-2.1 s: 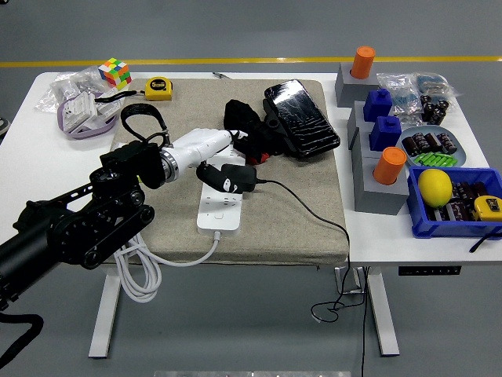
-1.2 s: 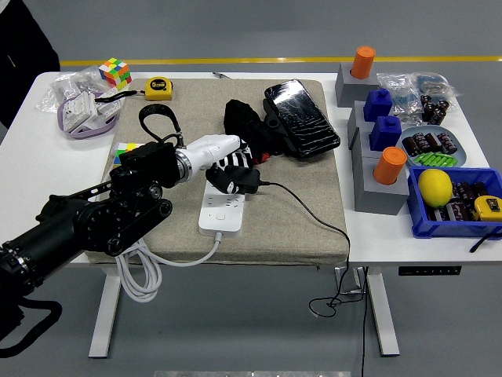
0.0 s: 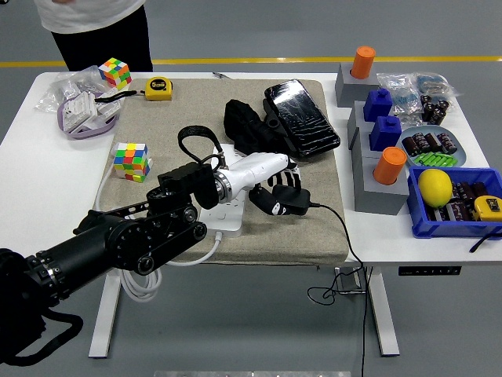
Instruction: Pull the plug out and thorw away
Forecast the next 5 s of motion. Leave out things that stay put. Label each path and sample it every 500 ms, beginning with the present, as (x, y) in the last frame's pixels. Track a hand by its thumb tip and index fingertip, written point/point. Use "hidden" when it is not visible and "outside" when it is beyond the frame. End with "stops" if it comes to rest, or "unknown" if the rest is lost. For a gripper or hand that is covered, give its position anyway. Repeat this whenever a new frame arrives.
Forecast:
white and black robot hand: (288, 212)/(298, 185) (294, 217)/(310, 162) (296, 179)/(282, 122) (225, 232)/(235, 188) (212, 236)/(229, 215) (210, 237)/(226, 217) (213, 226)/(230, 207) (224, 205)/(241, 183) (217, 185)/(222, 145) (213, 177)/(200, 118) (214, 174)/(202, 115)

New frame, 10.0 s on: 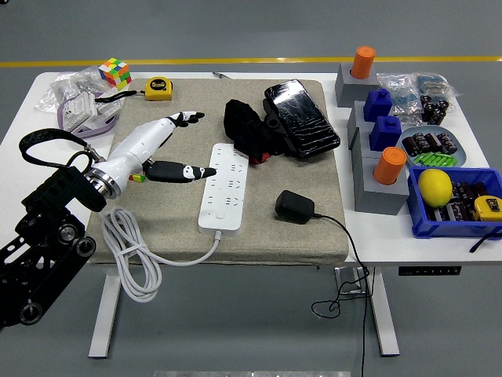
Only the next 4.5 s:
white and black robot hand: (217, 171)/(205, 115) (218, 173)/(206, 117) (217, 173)/(205, 117) (214, 173)/(201, 118) (211, 172)/(199, 118) (210, 171)/(197, 116) (208, 168)/(195, 113) stops

